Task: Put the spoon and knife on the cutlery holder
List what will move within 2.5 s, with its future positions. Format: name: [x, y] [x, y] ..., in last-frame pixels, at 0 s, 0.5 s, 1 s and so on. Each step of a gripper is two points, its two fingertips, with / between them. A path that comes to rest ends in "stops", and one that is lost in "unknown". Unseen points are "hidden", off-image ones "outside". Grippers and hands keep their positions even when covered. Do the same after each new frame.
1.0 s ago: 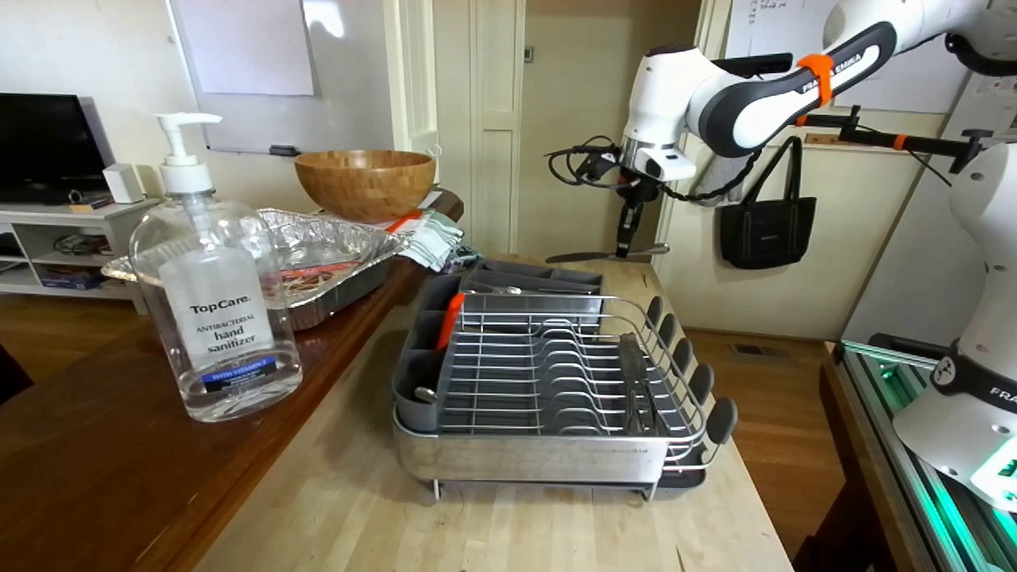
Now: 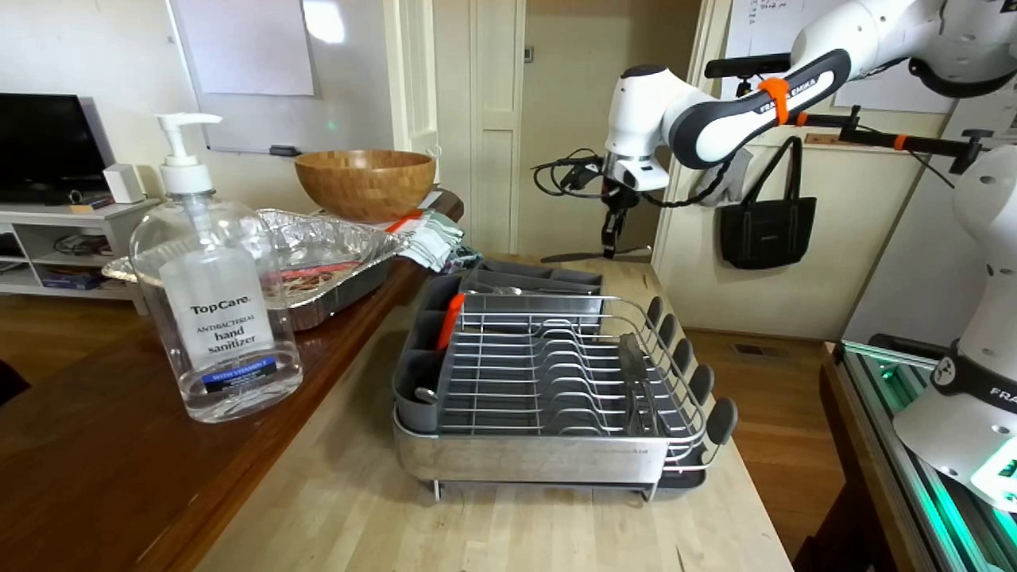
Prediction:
silver table knife: [597, 254] [585, 264] [572, 274] [564, 280] stops
gripper: [608, 260]/[609, 258] [585, 259]/[587, 257] [573, 278]/[574, 276] [571, 289]/[572, 287] [567, 286]/[568, 284] [568, 294]/[574, 285]

